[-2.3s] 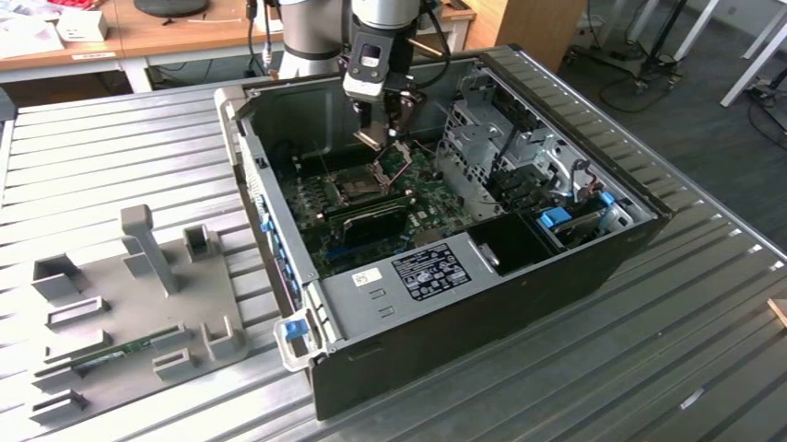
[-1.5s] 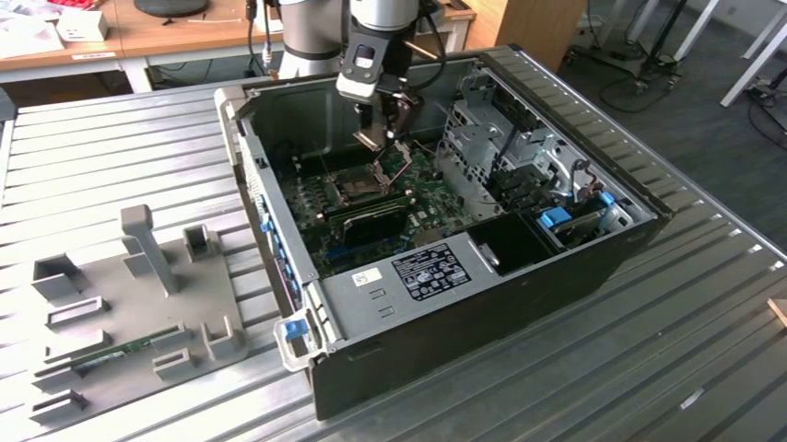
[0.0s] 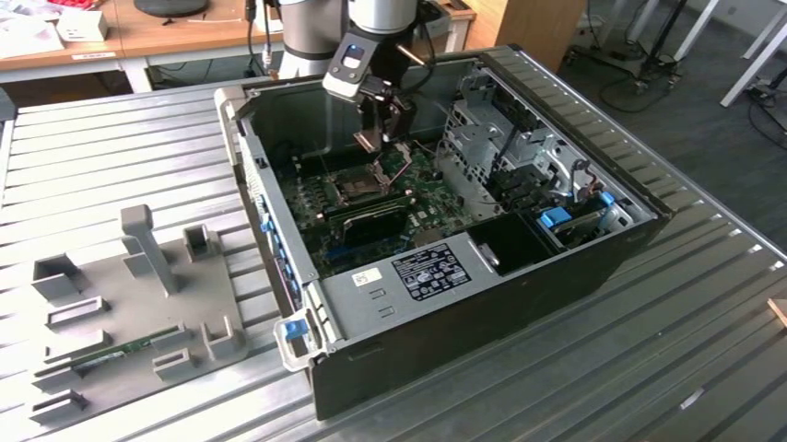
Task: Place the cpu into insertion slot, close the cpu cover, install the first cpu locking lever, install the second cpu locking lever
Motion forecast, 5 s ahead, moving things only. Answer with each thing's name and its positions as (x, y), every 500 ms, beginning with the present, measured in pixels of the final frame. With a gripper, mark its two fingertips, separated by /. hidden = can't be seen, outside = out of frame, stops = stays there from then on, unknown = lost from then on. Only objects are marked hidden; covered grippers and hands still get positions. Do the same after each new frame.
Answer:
square metallic CPU chip: (374, 139) (373, 139) (373, 140) (373, 140) (373, 140) (372, 140) (372, 141) (370, 143) (368, 147) (365, 150) (364, 153)
gripper: (387, 149)/(372, 131) (387, 150)/(372, 132) (385, 150)/(371, 132) (384, 151)/(371, 133) (384, 152)/(372, 133) (384, 152)/(372, 133) (383, 152)/(371, 134) (382, 154)/(370, 135) (381, 156)/(369, 137) (378, 160)/(366, 141) (376, 164)/(365, 146)

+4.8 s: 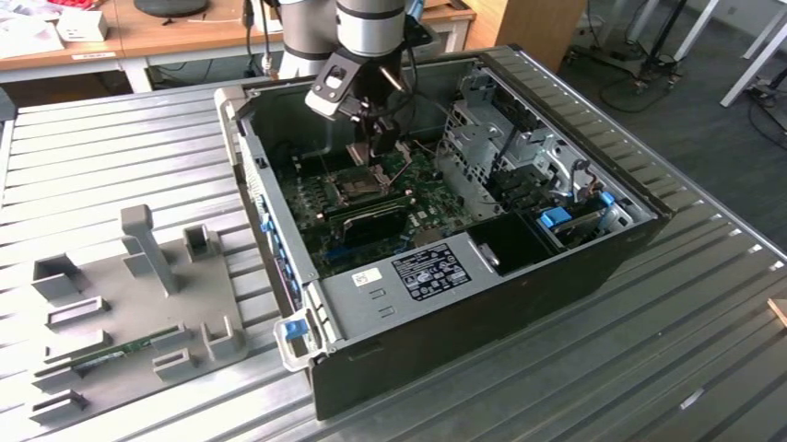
square metallic CPU chip: (364, 152) (363, 154) (363, 155) (363, 157) (363, 157) (363, 158) (363, 162) (363, 165) stops
gripper: (377, 163)/(365, 144) (376, 166)/(364, 147) (376, 166)/(364, 147) (375, 167)/(363, 148) (374, 168)/(363, 149) (374, 169)/(363, 150) (374, 172)/(362, 153) (374, 175)/(362, 157) stops

